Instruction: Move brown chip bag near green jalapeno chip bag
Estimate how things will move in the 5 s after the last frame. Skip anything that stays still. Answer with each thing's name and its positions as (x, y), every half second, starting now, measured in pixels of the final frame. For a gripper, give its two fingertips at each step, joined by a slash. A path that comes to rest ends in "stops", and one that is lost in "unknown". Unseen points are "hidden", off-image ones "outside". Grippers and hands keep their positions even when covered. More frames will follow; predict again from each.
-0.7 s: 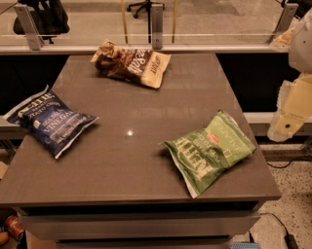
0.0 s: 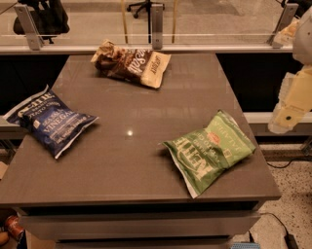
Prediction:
robot gripper: (277, 130)/(276, 39) (255, 110)/(261, 27) (227, 94)/(237, 21) (196, 81)/(207, 19) (166, 71)/(176, 19) (166, 71)/(176, 19) (157, 66)/(167, 18) (147, 63)/(157, 17) (138, 62)/(147, 18) (130, 62)/(138, 20) (124, 64)/(131, 22)

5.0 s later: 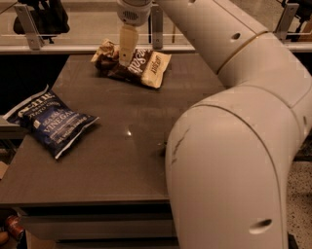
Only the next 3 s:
robot gripper: (124, 64)/(131, 22) (120, 67)/(127, 26) (117, 71)/(125, 31) (117, 74)/(125, 35) (118, 76)/(126, 36) (124, 75)/(134, 35) (134, 76)/(145, 35)

